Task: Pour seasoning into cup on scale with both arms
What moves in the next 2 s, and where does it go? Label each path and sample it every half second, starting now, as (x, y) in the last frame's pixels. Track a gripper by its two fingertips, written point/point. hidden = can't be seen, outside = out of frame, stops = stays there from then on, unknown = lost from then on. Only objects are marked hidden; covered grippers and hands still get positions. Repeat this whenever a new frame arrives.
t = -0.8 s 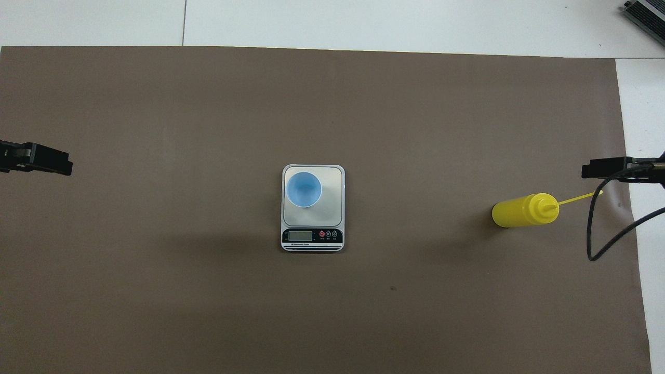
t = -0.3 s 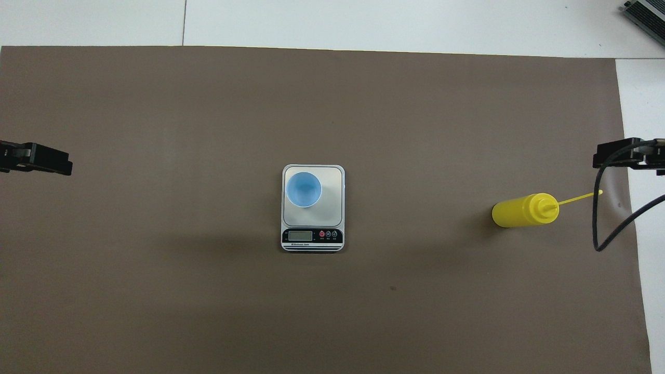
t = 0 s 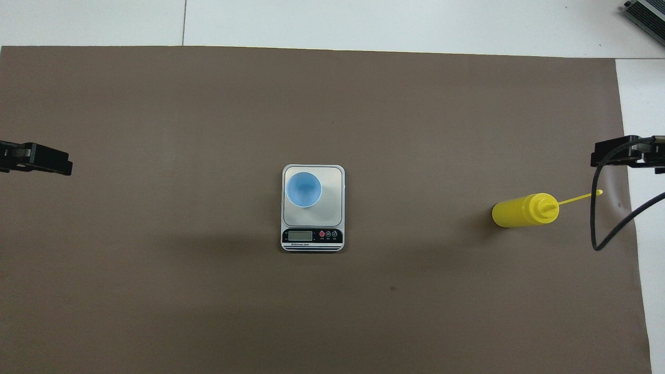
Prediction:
robot's right gripper: (655, 167)/(595, 160) (616, 176)/(556, 167) (606, 181)/(547, 173) (614, 187)/(555, 179) (610, 189)/(552, 181)

